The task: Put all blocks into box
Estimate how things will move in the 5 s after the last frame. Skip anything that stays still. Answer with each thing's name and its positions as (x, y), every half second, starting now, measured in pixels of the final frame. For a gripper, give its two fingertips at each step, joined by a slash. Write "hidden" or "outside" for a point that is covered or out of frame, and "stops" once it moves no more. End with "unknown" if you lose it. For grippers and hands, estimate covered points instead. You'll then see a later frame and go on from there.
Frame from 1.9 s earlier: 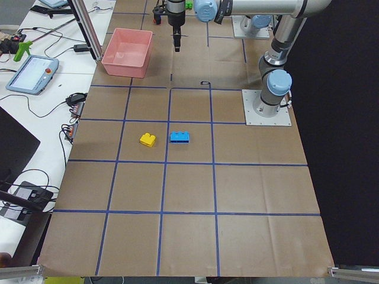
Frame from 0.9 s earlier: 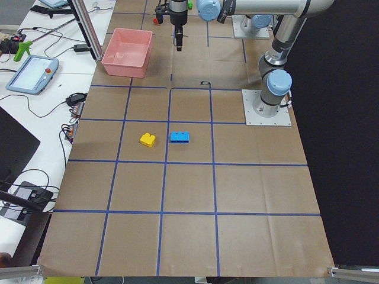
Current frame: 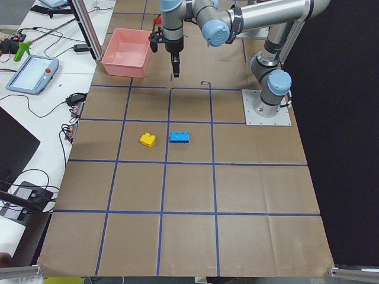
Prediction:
blue block: (179, 137) (179, 137) (179, 137) (179, 137) (179, 137) (179, 137) (179, 137) (179, 138) (176, 136) (160, 120) (143, 105)
robot's left gripper: (178, 85)/(177, 71) (189, 120)/(188, 103) (187, 129)/(185, 113) (176, 136)/(175, 121) (176, 144)/(175, 129) (175, 146)/(175, 131) (177, 145)/(176, 131) (177, 143)/(177, 133) (176, 143)/(175, 133) (164, 135)/(164, 125) (135, 108)/(137, 98)
robot's right gripper: outside outside outside outside outside (184, 1)/outside (186, 6)/outside (187, 7)/(188, 1) stops

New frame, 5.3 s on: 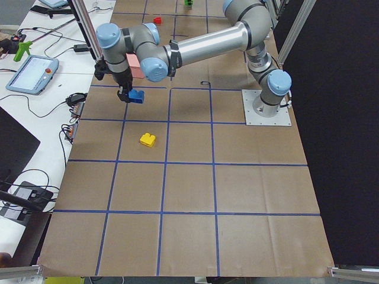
blue block: (134, 96) (127, 63) (125, 53) (126, 58) (126, 62) stops
green block: (188, 2) hidden hidden hidden hidden hidden (131, 31) (131, 38) (130, 47) (130, 54) (130, 54)
robot's left gripper: (118, 87)/(121, 78) (118, 61)/(120, 53) (125, 52)/(127, 45) (124, 54)/(126, 46) (119, 44)/(121, 33) (116, 45)/(116, 32) (122, 68)/(125, 54) (132, 100)/(141, 86) (137, 128)/(149, 114) (142, 137)/(151, 123) (145, 141)/(153, 127)
robot's right gripper: (189, 2)/outside outside outside outside outside (135, 9)/(136, 6) (130, 32)/(132, 29) (126, 37)/(129, 34) (124, 36)/(129, 32) (126, 22)/(130, 14) (143, 12)/(144, 3)

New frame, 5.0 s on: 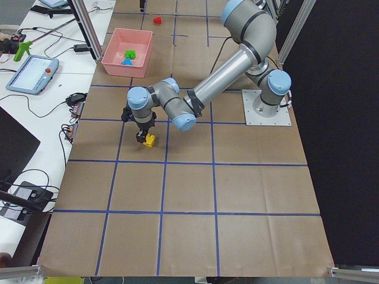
yellow block: (147, 140) (147, 140) (147, 140) (147, 140) (146, 141) (143, 141) (136, 135) (126, 125) (117, 105) (113, 76) (118, 57)
red block: (158, 20) (158, 20) (158, 20) (158, 20) (157, 19) (155, 12) (147, 14) (135, 24) (129, 28) hidden hidden
robot's left gripper: (145, 141)/(153, 126) (143, 143)/(151, 130) (143, 143)/(151, 130) (147, 146)/(154, 133) (147, 147)/(152, 137) (146, 143)/(147, 140) (144, 142)/(145, 141) (133, 134)/(133, 133) (120, 108)/(120, 107) (118, 74)/(118, 73) (121, 52)/(121, 51)
robot's right gripper: (142, 12)/(143, 3) (149, 15)/(149, 8) (154, 21)/(152, 14) (159, 25)/(158, 18) (159, 24)/(158, 20) (156, 18)/(155, 16) (152, 7)/(151, 4) (134, 16)/(134, 14) (130, 38)/(130, 36) (130, 37)/(131, 33) (130, 32)/(131, 27)

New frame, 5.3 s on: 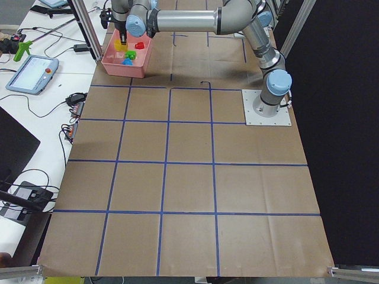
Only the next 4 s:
yellow block: (121, 46) (125, 44) (134, 55) (137, 56) (140, 56) stops
robot's left gripper: (125, 46)/(125, 45) (129, 46)/(129, 44) (129, 46)/(129, 37) (134, 48)/(135, 35) (155, 53)/(157, 40) (171, 51)/(174, 39) stops
robot's right gripper: (133, 22)/(134, 17) (150, 1)/outside outside outside (187, 1)/outside outside stops

